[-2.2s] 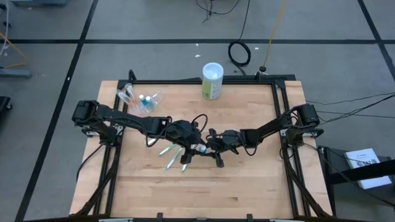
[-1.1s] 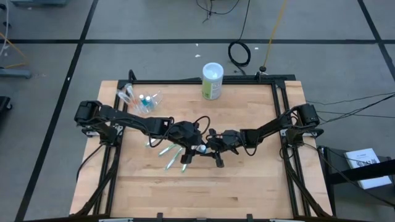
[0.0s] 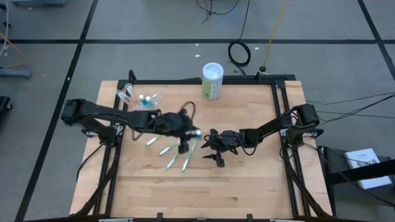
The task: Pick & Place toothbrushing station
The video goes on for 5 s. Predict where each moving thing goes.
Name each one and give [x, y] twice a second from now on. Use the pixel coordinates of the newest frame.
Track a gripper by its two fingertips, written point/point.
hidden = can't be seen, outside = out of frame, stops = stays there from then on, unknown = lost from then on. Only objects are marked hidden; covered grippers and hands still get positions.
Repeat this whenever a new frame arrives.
small toothpaste tube: [194, 133] [168, 110] [131, 93] hidden hidden hidden hidden hidden hidden hidden [147, 106]
robot's left gripper: [200, 132]/[200, 135] [173, 105]/[176, 108] [147, 96]/[150, 98] [136, 92]/[140, 93] [137, 92]/[140, 92] [140, 95]/[143, 95] [143, 96]/[147, 96] [142, 97]/[149, 97] [151, 96]/[158, 99] [165, 125]/[168, 132] [150, 136]/[156, 141]
robot's right gripper: [202, 157]/[200, 149] [208, 151]/[207, 141] [217, 141]/[218, 131] stops

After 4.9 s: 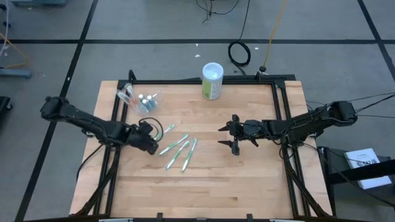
green and white toothbrush: [160, 135] [160, 135] [160, 135] [163, 134] [165, 134] [170, 133] [170, 134] [170, 134] [169, 134] [170, 131] [160, 111]
robot's left gripper: [152, 136]/[157, 141] [148, 139]/[154, 144] [150, 142]/[155, 146] [155, 143]/[156, 144] [154, 145]/[160, 149] [163, 126]/[170, 131] [173, 117]/[179, 121] [174, 117]/[180, 122] [174, 116]/[179, 119] [178, 118]/[178, 118] [172, 90]/[172, 90]

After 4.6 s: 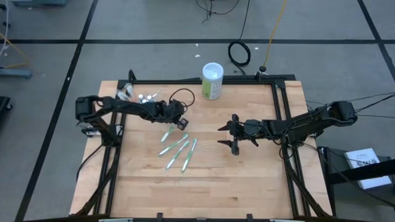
green and white toothbrush: [170, 130] [158, 106] [148, 86] [149, 86] [150, 86] [151, 86] [153, 86] stops
robot's left gripper: [179, 116]/[179, 116] [166, 83]/[166, 83] [148, 72]/[148, 72] [147, 68]/[147, 68] [151, 72]/[151, 72] [147, 72]/[152, 73] [149, 72]/[155, 74] [169, 96]/[174, 101] [185, 132]/[188, 138] [184, 131]/[187, 136] [181, 129]/[185, 134]

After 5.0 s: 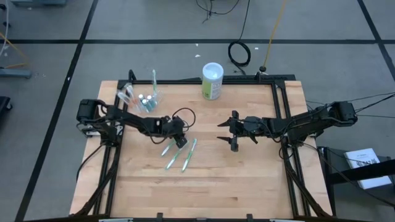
green and white toothbrush: [172, 144] [174, 136] [175, 129] [162, 99] [149, 80] [145, 78] [148, 80] [150, 83] stops
robot's left gripper: [181, 129]/[185, 134] [181, 129]/[183, 131] [188, 122]/[189, 123] [174, 86]/[175, 87] [155, 67]/[155, 67] [147, 64]/[147, 64] [148, 64]/[148, 64] [150, 69]/[151, 69] [149, 69]/[152, 69] [149, 69]/[156, 68] [153, 67]/[160, 69]

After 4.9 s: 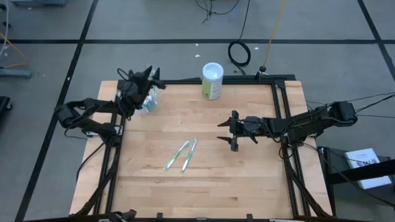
green and white toothbrush: [177, 155] [177, 155] [177, 155] [177, 155] [176, 154] [175, 153] [172, 150] [177, 122] [164, 91] [154, 82] [147, 79]
robot's left gripper: [152, 66]/[159, 68] [178, 92]/[183, 97] [186, 130]/[189, 137] [186, 137]/[190, 144] [180, 138]/[184, 144] [179, 135]/[184, 140] [182, 137]/[182, 137] [192, 113]/[192, 113] [174, 77]/[174, 77] [152, 64]/[152, 64] [140, 63]/[140, 63]

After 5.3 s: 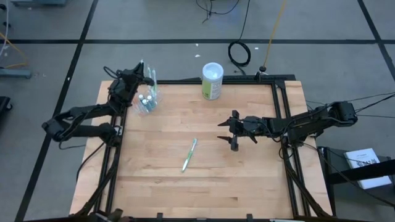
green and white toothbrush: [142, 77] [149, 82] [151, 84] [153, 86] [156, 87] stops
green and white toothbrush: [189, 155] [189, 155] [189, 155] [189, 155] [189, 155] [189, 155] [189, 155] [189, 155] [189, 155] [186, 152] [183, 146]
robot's left gripper: [143, 63]/[143, 63] [149, 68]/[149, 68] [152, 72]/[152, 72] [151, 72]/[154, 73] [155, 72]/[162, 75] [167, 83]/[171, 88] [188, 135]/[189, 141] [194, 139]/[199, 146] [188, 138]/[196, 143] [189, 139]/[195, 142] [193, 138]/[194, 139]
robot's right gripper: [217, 136]/[218, 126] [217, 136]/[218, 126] [217, 136]/[218, 126] [217, 136]/[218, 126] [217, 135]/[218, 126] [217, 135]/[218, 125] [221, 132]/[223, 122] stops

